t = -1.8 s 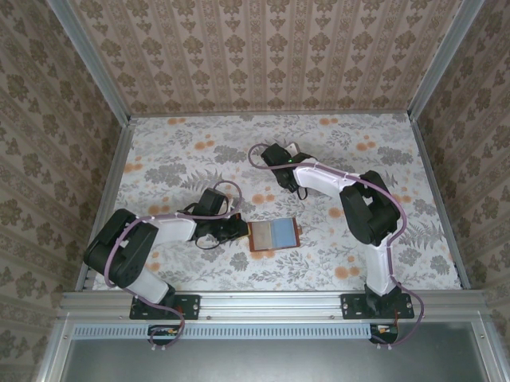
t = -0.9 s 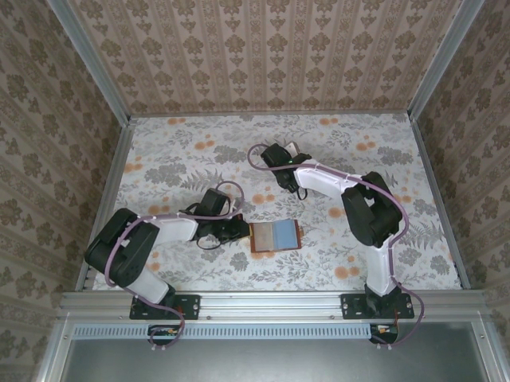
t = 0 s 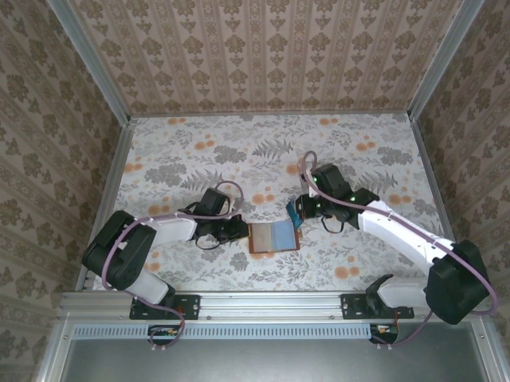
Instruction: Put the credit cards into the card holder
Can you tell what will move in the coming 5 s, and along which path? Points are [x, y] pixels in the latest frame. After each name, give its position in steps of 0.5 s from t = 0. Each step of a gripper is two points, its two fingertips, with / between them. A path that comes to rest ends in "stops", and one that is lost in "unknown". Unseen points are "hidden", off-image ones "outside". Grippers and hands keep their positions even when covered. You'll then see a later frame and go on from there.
blue credit card: [295, 214] [280, 238] [280, 238] [280, 237] [279, 237] [275, 237] [271, 237] [264, 239] [266, 238] stops
robot's right gripper: [297, 206]/[298, 206] [284, 230]/[285, 230] [286, 229]/[287, 230] [289, 231]/[289, 232] [287, 232]/[288, 232] [285, 230]/[286, 230] [279, 233]/[280, 233] [272, 236]/[272, 236] [277, 232]/[285, 232] [288, 238]/[299, 239] [289, 240]/[292, 240]

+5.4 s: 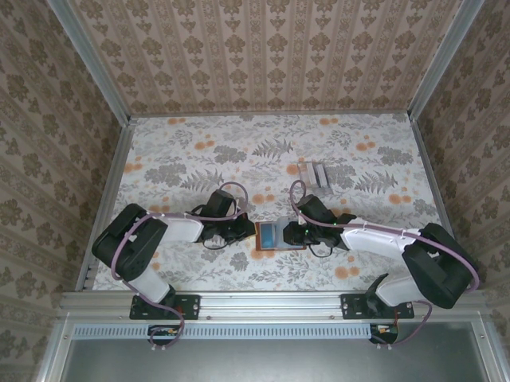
clear plastic card stand: [315, 177] [315, 177] [315, 177] [315, 177] [315, 177] [315, 177] [318, 178] [322, 178] stops
robot's left gripper: [256, 233]/[256, 233] [256, 232]/[256, 232] [256, 232]/[257, 232] [255, 232]/[262, 228] [254, 231]/[263, 226] [248, 230]/[258, 226] [247, 232]/[258, 228] [245, 233]/[256, 230] stops
robot's right gripper: [284, 237]/[289, 237] [279, 234]/[285, 234] [270, 235]/[277, 235] [263, 230]/[272, 231] [288, 183]/[304, 183] [302, 173]/[321, 172] [311, 173]/[329, 172] [320, 170]/[329, 169] [324, 169]/[326, 169] [323, 169]/[323, 169] [324, 164]/[324, 164]

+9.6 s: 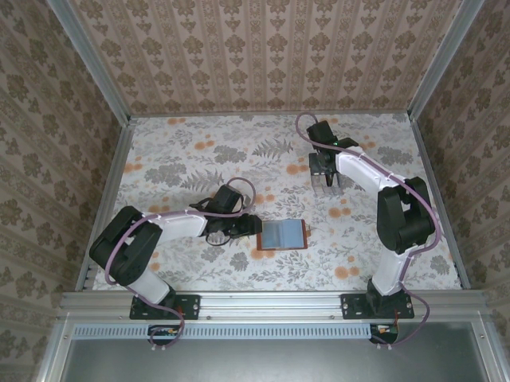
clear plastic card stand: [326, 179] [326, 179] [326, 179] [326, 179] [326, 179] [327, 179] [328, 179] [332, 178] [336, 178] [340, 177] [343, 177]
robot's right gripper: [323, 167]/[326, 167] [324, 171]/[328, 171] [328, 170]/[331, 169] [329, 169]/[333, 169] [326, 171]/[334, 171] [318, 173]/[333, 172] [323, 172]/[338, 170] [331, 169]/[345, 166] [335, 168]/[340, 167] [333, 167]/[334, 167] [309, 190]/[310, 190]

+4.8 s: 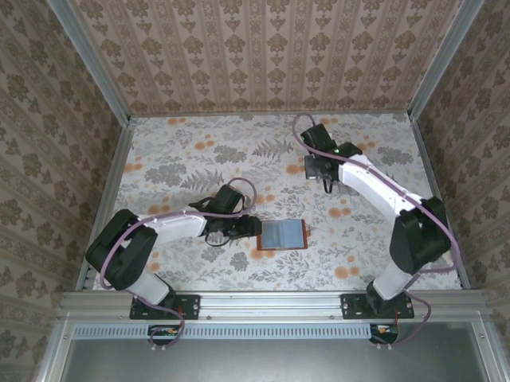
brown card holder with clear sleeves: [281, 235] [281, 235] [281, 235] [281, 235] [279, 231] [276, 228] [274, 226] [272, 224] stops
blue credit card: [271, 235] [271, 235] [271, 235] [270, 235] [268, 234] [265, 231] [263, 230] [261, 229] [260, 228] hidden hidden
orange credit card: hidden hidden [288, 239] [289, 235] [287, 232] [283, 229] [278, 226] [272, 223] [266, 221] [262, 224] [260, 226]
robot's left gripper: [249, 234]/[260, 232] [247, 237]/[258, 235] [250, 238]/[259, 236] [254, 237]/[260, 236] [255, 237]/[258, 236] [254, 236]/[256, 235] [245, 231]/[247, 231] stops
robot's right gripper: [320, 168]/[321, 168] [297, 225]/[298, 225] [293, 234]/[293, 234] [295, 230]/[295, 230] [291, 227]/[291, 227] [289, 226]/[289, 227] [279, 225]/[279, 225] [275, 216]/[276, 216] [269, 217]/[270, 218] [268, 219]/[273, 221] [264, 228]/[264, 229]

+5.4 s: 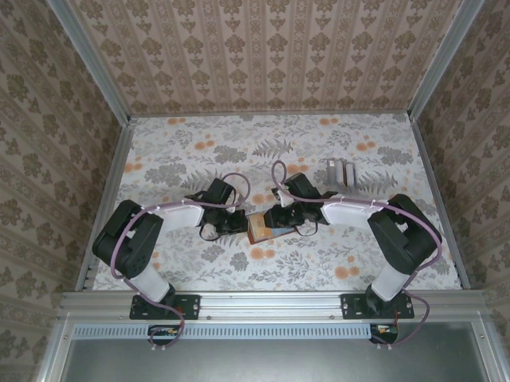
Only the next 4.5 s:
brown card holder with clear sleeves: [270, 224] [269, 227] [267, 230] [265, 233] [269, 234] [275, 235] [278, 236] stops
orange credit card: [260, 227] [258, 228] [257, 229] [256, 230] [259, 231] [266, 233] stops
robot's left gripper: [245, 230]/[246, 230] [246, 229]/[246, 229] [242, 228]/[244, 227] [238, 229]/[242, 228] [243, 231]/[248, 230] [248, 233]/[252, 232] [252, 239]/[256, 238] [253, 241]/[256, 240] [252, 240]/[256, 240] [248, 238]/[252, 237]
robot's right gripper: [264, 224]/[270, 224] [264, 227]/[268, 227] [262, 234]/[264, 233] [271, 222]/[281, 221] [278, 236]/[287, 237] [282, 236]/[293, 237] [285, 238]/[297, 240] [284, 239]/[292, 239] [267, 236]/[272, 237] [272, 220]/[282, 220]

